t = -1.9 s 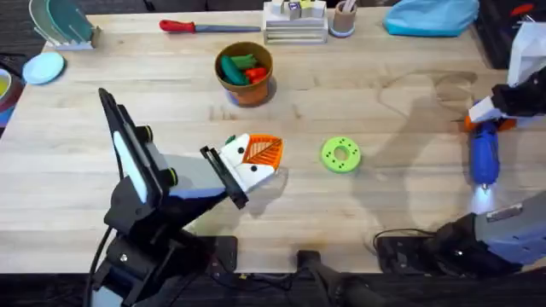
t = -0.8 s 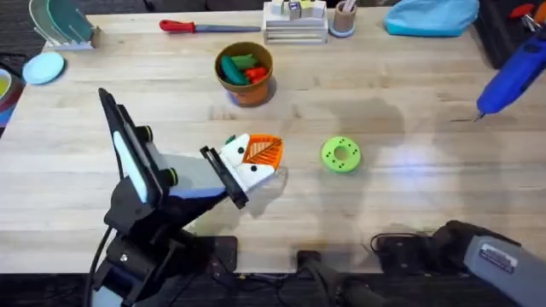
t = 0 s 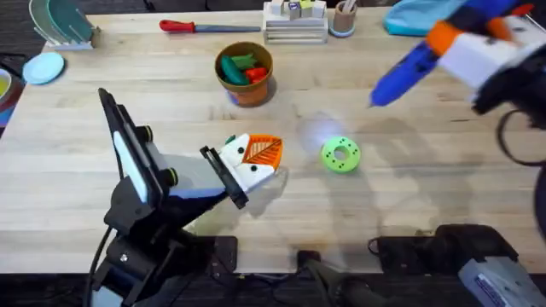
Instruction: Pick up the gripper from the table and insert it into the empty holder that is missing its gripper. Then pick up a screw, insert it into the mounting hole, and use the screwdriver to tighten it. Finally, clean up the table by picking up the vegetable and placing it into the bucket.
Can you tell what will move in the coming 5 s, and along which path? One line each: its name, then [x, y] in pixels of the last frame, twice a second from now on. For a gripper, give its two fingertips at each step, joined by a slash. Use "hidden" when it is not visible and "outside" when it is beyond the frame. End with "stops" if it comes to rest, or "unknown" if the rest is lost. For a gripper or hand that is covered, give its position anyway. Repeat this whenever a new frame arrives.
blue electric screwdriver: [440, 47] [363, 49] [280, 30] [225, 46] [225, 57] [226, 59] [227, 62] [224, 60] [221, 56] [218, 53] [271, 63]
right gripper: [427, 36]/[480, 17] [346, 44]/[389, 18] [260, 4]/[273, 0] [195, 37]/[224, 0] [196, 54]/[224, 9] [197, 55]/[225, 11] [198, 60]/[227, 15] [196, 59]/[224, 15] [193, 58]/[221, 13] [190, 57]/[218, 11] [250, 68]/[270, 32]

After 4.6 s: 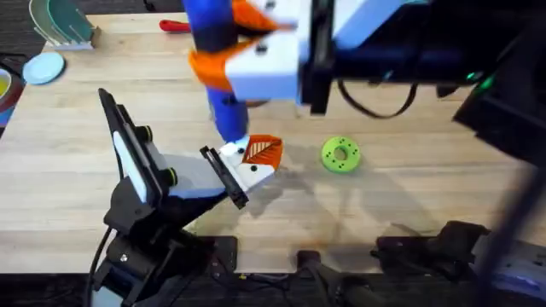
blue electric screwdriver: [218, 52] [284, 66] [351, 79] [381, 86] stops
left gripper: [281, 138]/[282, 141] [281, 138]/[282, 141] [281, 138]/[282, 141] [281, 138]/[282, 141] [277, 135]/[286, 145] [265, 128]/[289, 152] [247, 122]/[286, 153] [178, 127]/[235, 141] [181, 128]/[238, 138] [197, 139]/[236, 147] [212, 150]/[235, 155]
right gripper: [189, 56]/[218, 11] [265, 71]/[284, 38] [342, 86]/[350, 64] [367, 95]/[372, 76] [361, 94]/[371, 66] [355, 85]/[376, 50] [353, 62]/[381, 31] [342, 66]/[374, 34] [337, 67]/[369, 36] stops

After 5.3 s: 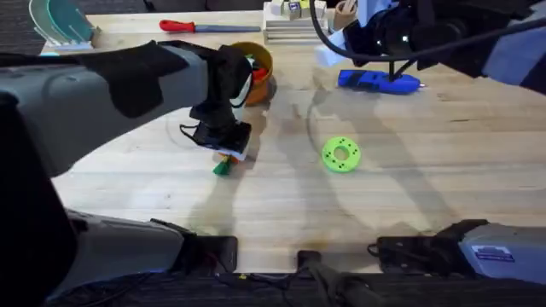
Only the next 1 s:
green toy vegetable: [225, 162] [231, 85] [238, 69]
left gripper: [222, 156]/[234, 160] [225, 79]/[238, 83] [222, 61]/[255, 66]

